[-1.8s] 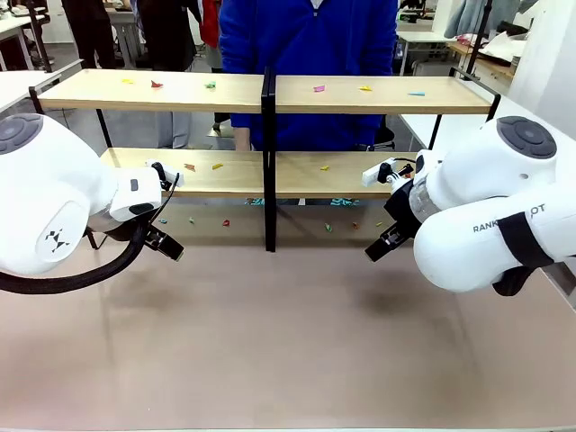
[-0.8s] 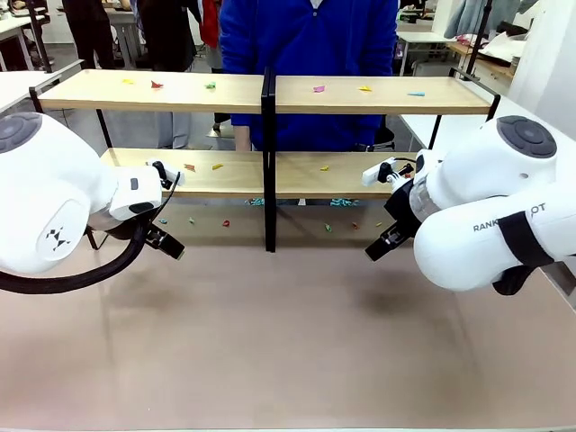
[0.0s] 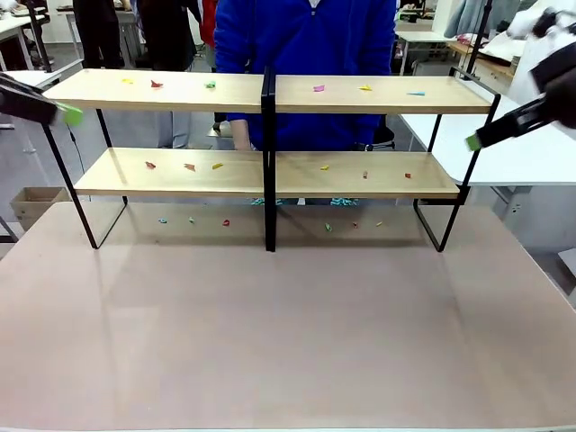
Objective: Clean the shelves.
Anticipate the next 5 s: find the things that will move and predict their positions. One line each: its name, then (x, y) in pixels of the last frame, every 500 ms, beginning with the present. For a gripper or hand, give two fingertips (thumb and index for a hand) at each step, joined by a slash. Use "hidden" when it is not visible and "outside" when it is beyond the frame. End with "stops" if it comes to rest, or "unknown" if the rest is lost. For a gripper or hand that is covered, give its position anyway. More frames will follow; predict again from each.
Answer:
turquoise microfiber duster: (263, 191) (323, 122) (300, 55) (263, 2) (252, 2) (240, 4) (225, 8) (209, 12) stops
hand on the left: (252, 173)/(246, 182) (299, 96)/(294, 108) (277, 40)/(270, 46) (246, 0)/(235, 0) (244, 0)/(231, 0) (244, 1)/(229, 0) (245, 2)/(230, 0) (246, 4)/(232, 0) (247, 4)/(233, 0) stops
robot's left gripper: (89, 127)/(55, 104) (19, 46)/outside (52, 67)/(9, 43) (62, 71)/(20, 47) (61, 72)/(20, 49) (65, 79)/(25, 55) (65, 78)/(24, 54) (69, 84)/(32, 62) outside/(80, 14) outside/(156, 28) (170, 1)/(177, 49)
robot's right gripper: (510, 134)/(467, 150) (548, 85)/(498, 101) (544, 85)/(494, 100) (549, 75)/(499, 88) (529, 61)/(483, 75) (521, 69)/(477, 84) stops

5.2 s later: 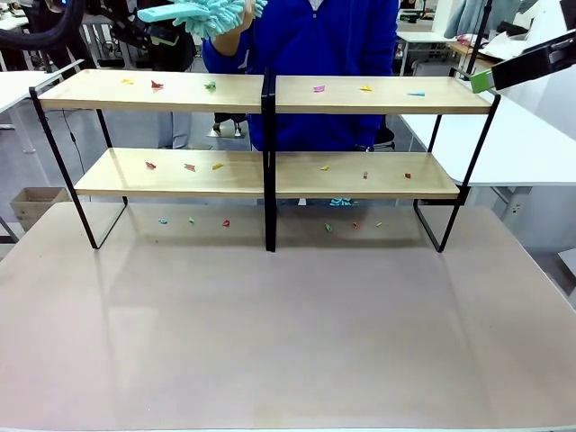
turquoise microfiber duster: (207, 11) (204, 9) (207, 8) (204, 8) (171, 9) (72, 8) (13, 7) hidden hidden hidden (32, 187)
turquoise microfiber duster: (335, 190) (335, 190) (335, 190) (336, 190) (342, 189) hidden hidden hidden hidden (295, 187) (306, 138)
hand on the left: (250, 3)/(238, 0) (252, 1)/(240, 0) (254, 0)/(242, 0) (256, 2)/(253, 5) (260, 30)/(291, 43) (261, 126)/(269, 138) (258, 186)/(252, 197) (252, 189)/(248, 201) (256, 180)/(254, 192) (266, 162)/(262, 173) (272, 101)/(268, 112)
robot's left gripper: outside/(180, 42) outside/(184, 38) outside/(193, 31) (196, 17)/(196, 26) (191, 20)/(192, 26) (19, 34)/(24, 39) outside outside outside outside outside

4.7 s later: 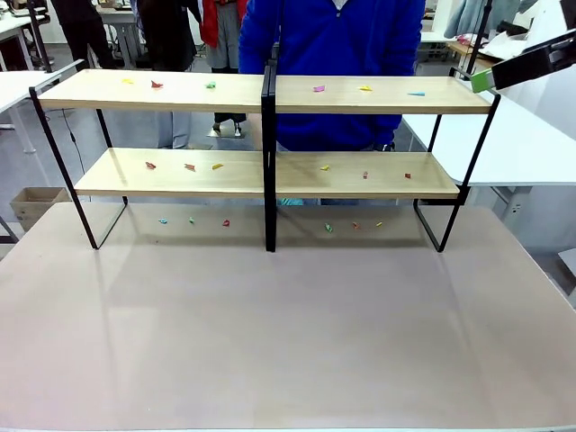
turquoise microfiber duster: hidden (32, 187) (36, 284) (55, 272) (102, 272) (158, 273) (176, 255) (167, 270) (194, 253) (217, 246) (231, 242)
turquoise microfiber duster: (295, 187) (313, 105) (297, 122) (300, 130) (320, 137) (349, 144) (376, 147) (403, 147) (427, 149) (425, 141) (389, 128)
yellow paper scrap: (325, 167) (325, 167) (325, 167) (325, 167) hidden hidden hidden hidden hidden (414, 232) (414, 232)
pinkish red paper scrap: (365, 175) (365, 175) (365, 175) (365, 175) (365, 175) (365, 175) hidden hidden hidden (436, 228) (436, 228)
hand on the left: (270, 155)/(265, 166) (274, 65)/(270, 77) (297, 72)/(303, 77) (303, 84)/(310, 89) (319, 97)/(320, 105) (340, 109)/(335, 121) (359, 114)/(353, 126) (379, 117)/(373, 128) (395, 120)/(388, 130) (389, 118)/(382, 128) (349, 101)/(343, 111)
robot's left gripper: outside outside outside outside (18, 271)/(18, 270) (66, 293)/(65, 293) (142, 279)/(137, 280) (130, 310)/(124, 310) (169, 300)/(163, 300) (211, 278)/(206, 279) (225, 273)/(219, 274)

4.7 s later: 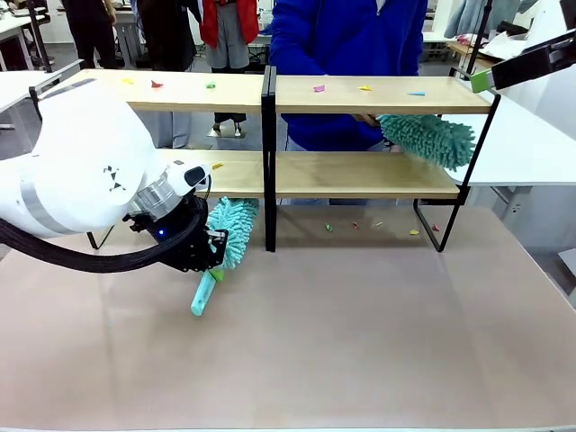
turquoise microfiber duster: (226, 243) (234, 241) (214, 238) (186, 236) (174, 235) (157, 238) (135, 247) (127, 260) (114, 263) (97, 268) (81, 285)
turquoise microfiber duster: (417, 136) (371, 122) (358, 117) (288, 183) (281, 186) (277, 187) (277, 181) (277, 158) (285, 162) (303, 178) (329, 189)
hand on the left: (381, 117)/(374, 126) (328, 91)/(322, 101) (298, 88)/(292, 99) (275, 147)/(270, 159) (269, 164)/(264, 175) (265, 173)/(259, 184) (263, 162)/(257, 173) (258, 117)/(254, 132) (277, 115)/(271, 126) (308, 135)/(300, 141) (332, 143)/(324, 150)
robot's left gripper: (219, 279)/(214, 280) (228, 278)/(223, 279) (223, 279)/(217, 281) (214, 277)/(209, 280) (198, 271)/(193, 274) (194, 270)/(189, 273) (169, 279)/(163, 282) (152, 290)/(145, 293) (117, 300)/(109, 303) (101, 289)/(93, 292) (60, 315)/(54, 315)

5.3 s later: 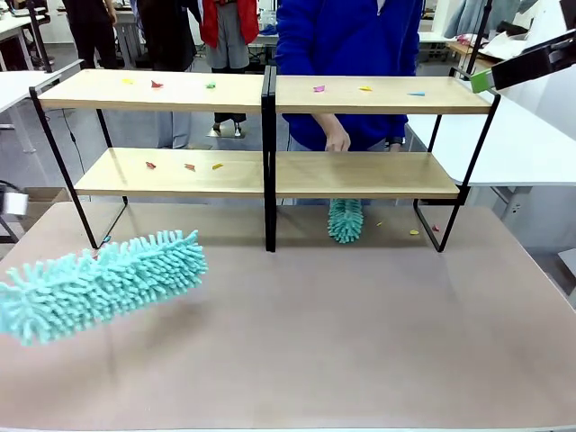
turquoise microfiber duster: (72, 295) (45, 213) (23, 149) (23, 149) (28, 159) (36, 175) (55, 243) (69, 254) (83, 255) (97, 250) (100, 248)
turquoise microfiber duster: (344, 196) (372, 197) (397, 197) (409, 196) (417, 191) (421, 183) (398, 196) (343, 190) (301, 186) hidden hidden
yellow paper scrap: (414, 232) hidden hidden hidden hidden (436, 226) (441, 232) stops
thin yellow paper scrap: (379, 224) hidden hidden hidden hidden hidden hidden (435, 221) stops
hand on the left: (347, 148)/(338, 156) (368, 148)/(361, 156) (385, 148)/(378, 157) (390, 148)/(383, 157) (386, 148)/(378, 156) (375, 149)/(366, 156) (361, 149)/(352, 157) (330, 147)/(322, 155) (284, 149)/(278, 159) (267, 168)/(262, 179) (263, 183)/(258, 195)
hand on the right: (386, 176)/(391, 188) (388, 176)/(392, 188) (389, 175)/(393, 187) (389, 175)/(394, 187) (390, 176)/(395, 188) (391, 176)/(395, 188) (391, 176)/(395, 188) (390, 177)/(394, 189) (388, 180)/(393, 191) (377, 189)/(381, 199) (371, 193)/(375, 203)
robot's left gripper: outside outside outside outside outside outside outside (6, 300)/(4, 298) (4, 298)/(1, 296) (22, 300)/(19, 297) (68, 279)/(62, 278)

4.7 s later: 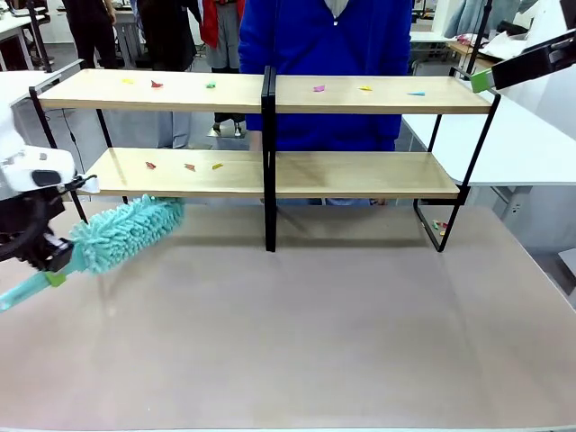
turquoise microfiber duster: (104, 247) (97, 249) (89, 257) (76, 261) (60, 259) (45, 259) (37, 259) (32, 252) (45, 266) (52, 220) (52, 168)
turquoise microfiber duster: hidden hidden (293, 168) (319, 24) (295, 31) (318, 57) (381, 60) (416, 62) (445, 60) (441, 59) (432, 59)
blue paper scrap: hidden hidden hidden hidden hidden hidden (109, 254) (121, 261) hidden (121, 261) (121, 261)
pink paper scrap: (319, 88) (319, 88) (319, 88) (319, 88) (319, 88) (319, 88) hidden hidden hidden (442, 217) (442, 217)
blue paper scrap: (417, 94) (417, 94) (417, 94) (417, 94) (417, 94) (417, 94) (417, 94) hidden hidden (497, 240) (495, 242)
hand on the left: (264, 177)/(258, 188) (262, 186)/(258, 200) (265, 129)/(260, 139) (287, 22)/(280, 33) (292, 12)/(287, 20) (324, 17)/(330, 24) (370, 27)/(361, 44) (393, 35)/(383, 53) (411, 36)/(402, 52) (404, 36)/(396, 52) (393, 39)/(384, 50)
robot's left gripper: (46, 290)/(41, 287) (65, 285)/(59, 284) (58, 298)/(51, 296) (44, 304)/(36, 303) (19, 299)/(10, 298) outside outside outside outside outside outside

